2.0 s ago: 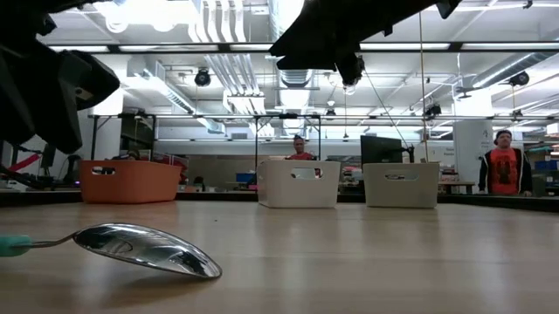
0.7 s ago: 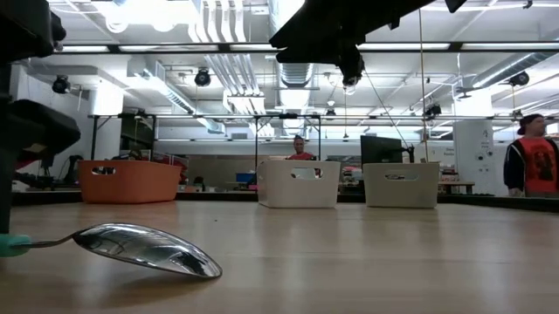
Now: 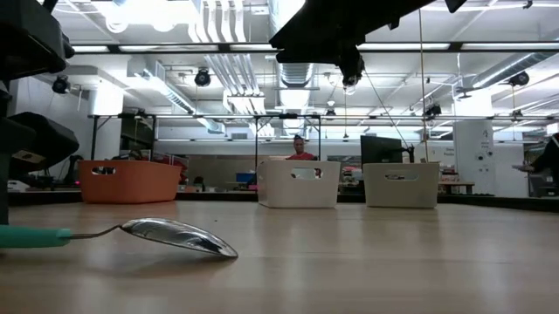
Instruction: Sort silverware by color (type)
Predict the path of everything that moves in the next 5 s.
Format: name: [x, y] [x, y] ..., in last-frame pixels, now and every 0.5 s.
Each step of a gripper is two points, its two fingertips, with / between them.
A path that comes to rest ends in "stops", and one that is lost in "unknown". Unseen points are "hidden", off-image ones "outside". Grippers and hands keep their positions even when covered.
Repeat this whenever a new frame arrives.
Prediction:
metal spoon with teal handle: [110, 236] [98, 206] [70, 39] hidden hidden hidden hidden [281, 51] [340, 102] [398, 146] [407, 163]
robot's left gripper: outside outside [114, 9]/[105, 1] outside outside outside outside outside outside outside outside
robot's right gripper: [271, 49]/[277, 59] [277, 29]/[281, 40] outside outside outside outside outside [248, 1]/[249, 3] [329, 109]/[330, 110] [395, 146]/[397, 146] [399, 169]/[401, 169]

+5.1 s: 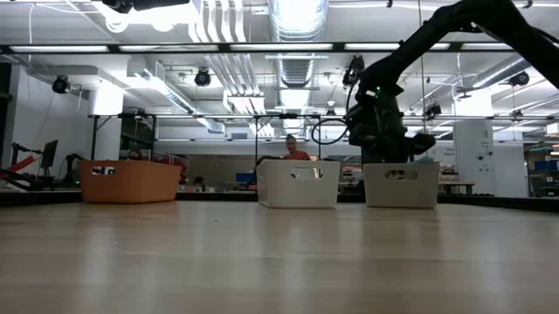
metal spoon with teal handle: [408, 167] [397, 177] hidden hidden hidden hidden hidden hidden hidden hidden hidden
robot's left gripper: outside outside outside outside [187, 10]/[185, 2] [192, 55]/[193, 43] [229, 61]/[236, 46] [263, 104]/[275, 99] [287, 151]/[302, 151] [290, 162]/[296, 162] [282, 166]/[285, 167]
robot's right gripper: [399, 172]/[402, 172] [397, 179]/[400, 179] [390, 182]/[393, 183] [382, 183]/[389, 184] [375, 168]/[383, 170] [340, 133]/[344, 135] [304, 135]/[306, 139] [310, 142]/[309, 143] [337, 160]/[335, 160] [371, 155]/[370, 157] [414, 177]/[414, 177]

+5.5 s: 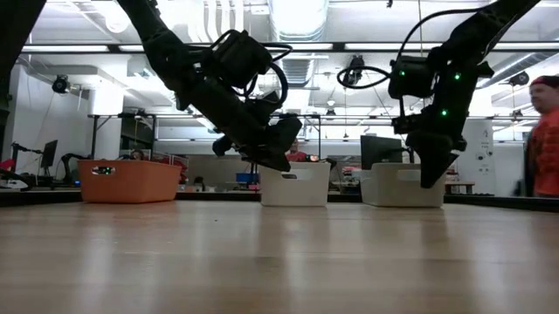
robot's left gripper: [282, 166]/[284, 167] [287, 159]/[290, 159] [259, 85]/[259, 84] [191, 57]/[190, 55] [155, 59]/[153, 56] [134, 43]/[130, 40] [125, 40]/[122, 37] [133, 60]/[130, 57] [137, 69]/[135, 67] stops
robot's right gripper: [425, 189]/[428, 188] [417, 185]/[420, 186] [356, 107]/[356, 112] [369, 37]/[365, 44] [382, 52]/[378, 59] [406, 62]/[399, 69] [434, 79]/[426, 85] [446, 92]/[438, 96] [434, 100]/[429, 103] [433, 102]/[429, 109] [433, 102]/[429, 109]

